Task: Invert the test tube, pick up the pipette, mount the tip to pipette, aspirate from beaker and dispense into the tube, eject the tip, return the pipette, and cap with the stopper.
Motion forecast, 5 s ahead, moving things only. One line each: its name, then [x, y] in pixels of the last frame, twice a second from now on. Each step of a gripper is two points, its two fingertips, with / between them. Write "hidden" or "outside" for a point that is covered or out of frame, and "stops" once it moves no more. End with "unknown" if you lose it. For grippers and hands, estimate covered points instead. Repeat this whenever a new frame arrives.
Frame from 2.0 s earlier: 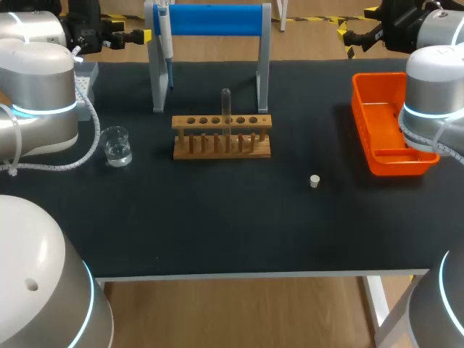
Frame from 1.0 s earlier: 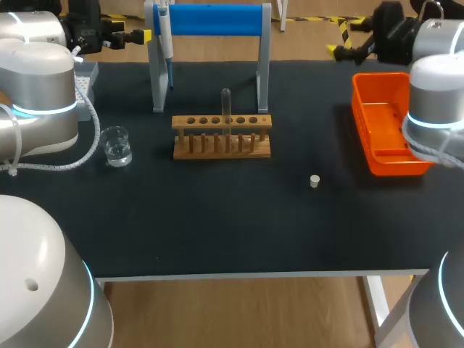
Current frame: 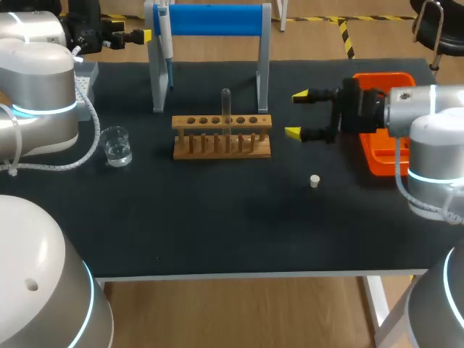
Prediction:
robot's left gripper: [125, 25]/[149, 32] [125, 25]/[149, 32] [133, 33]/[155, 42] [157, 85]/[177, 105] [164, 112]/[182, 136] stops
robot's right gripper: [284, 129]/[290, 101] [279, 130]/[286, 101] [280, 130]/[286, 102] [280, 130]/[286, 101] [280, 130]/[286, 101] [280, 130]/[286, 101] [270, 129]/[274, 100] [247, 118]/[247, 91] [233, 118]/[230, 93] [225, 117]/[222, 95] [218, 110]/[216, 99]

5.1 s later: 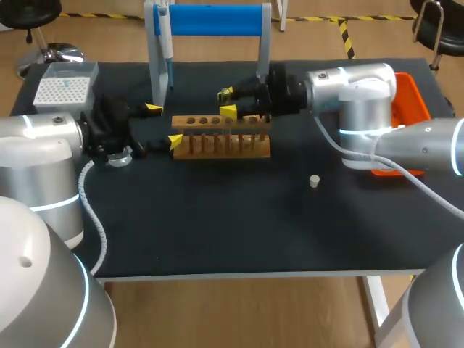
clear glass test tube: [227, 119] [227, 116] [228, 114] [228, 111] [228, 107] [228, 102] [230, 98] [232, 95] [234, 95] [239, 92] [243, 101]
robot's right gripper: [217, 110]/[215, 99] [216, 106]/[215, 101] [218, 105]/[217, 100] [218, 102]/[217, 96] [217, 95]/[216, 90] [218, 90]/[217, 84] [218, 83]/[217, 78] [221, 79]/[221, 74] [223, 79]/[222, 74] [226, 74]/[225, 72] [229, 75]/[229, 77]

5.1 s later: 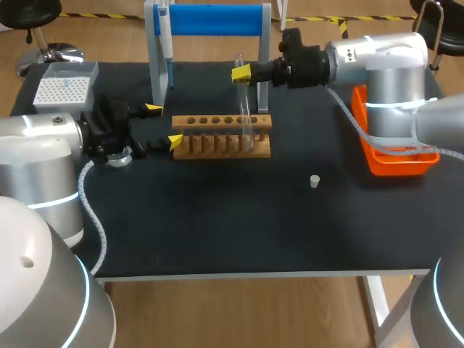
robot's left gripper: [163, 111]/[180, 136] [163, 111]/[180, 136] [163, 111]/[180, 136] [163, 111]/[180, 136] [163, 111]/[180, 136] [172, 94]/[187, 125] [189, 86]/[199, 127] [193, 85]/[196, 127] [212, 94]/[214, 127] [240, 104]/[238, 133] [252, 103]/[248, 132]

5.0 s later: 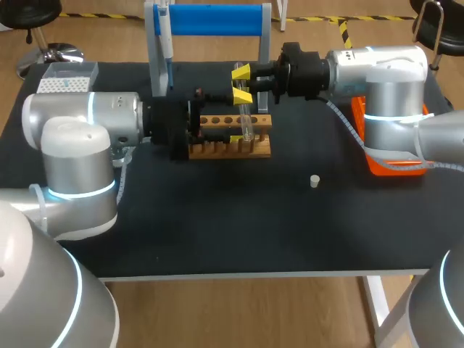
robot's left gripper: [252, 103]/[248, 132] [259, 102]/[255, 131] [260, 105]/[256, 129] [257, 115]/[256, 122] stops
robot's right gripper: [229, 76]/[229, 83] [229, 76]/[229, 83] [229, 76]/[229, 83] [229, 75]/[229, 82] [229, 73]/[229, 85] [230, 66]/[230, 94] [267, 79]/[270, 91] [270, 112]/[279, 104] [267, 125]/[276, 107] [258, 131]/[268, 111] [253, 138]/[265, 117]

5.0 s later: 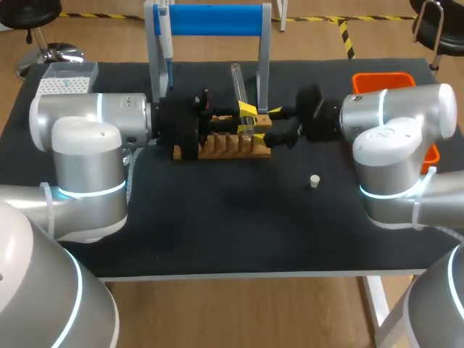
clear glass test tube: [242, 102] [242, 102] [242, 102] [242, 101] [242, 99] [241, 97] [240, 97] [239, 98] [238, 94] [235, 90] [233, 89]
robot's left gripper: [257, 115]/[256, 122] [257, 115]/[256, 122] [257, 115]/[256, 122] [257, 115]/[256, 122] [257, 113]/[256, 120] [248, 93]/[248, 102] [254, 88]/[255, 97] [255, 84]/[255, 93] [254, 80]/[254, 88] [242, 70]/[243, 76] [242, 63]/[243, 69]
robot's right gripper: [253, 138]/[265, 117] [253, 144]/[267, 123] stops

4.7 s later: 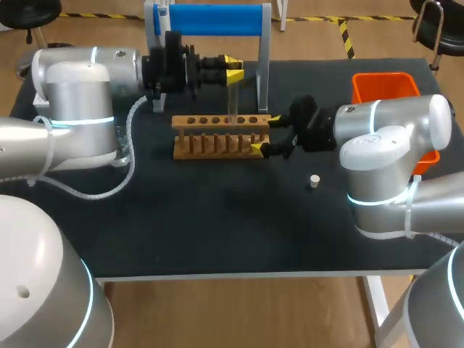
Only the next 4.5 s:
clear glass test tube: [233, 90] [232, 89] [231, 88] [231, 89] [231, 90] [230, 92] [230, 92] [230, 93] [230, 96] [229, 102]
robot's left gripper: [243, 65]/[244, 71] [242, 61]/[244, 67] [241, 62]/[243, 68] [241, 64]/[243, 70] [239, 65]/[241, 71] [239, 70]/[242, 75] [239, 70]/[241, 76] [239, 72]/[241, 78] [238, 76]/[240, 82] [237, 80]/[239, 86]

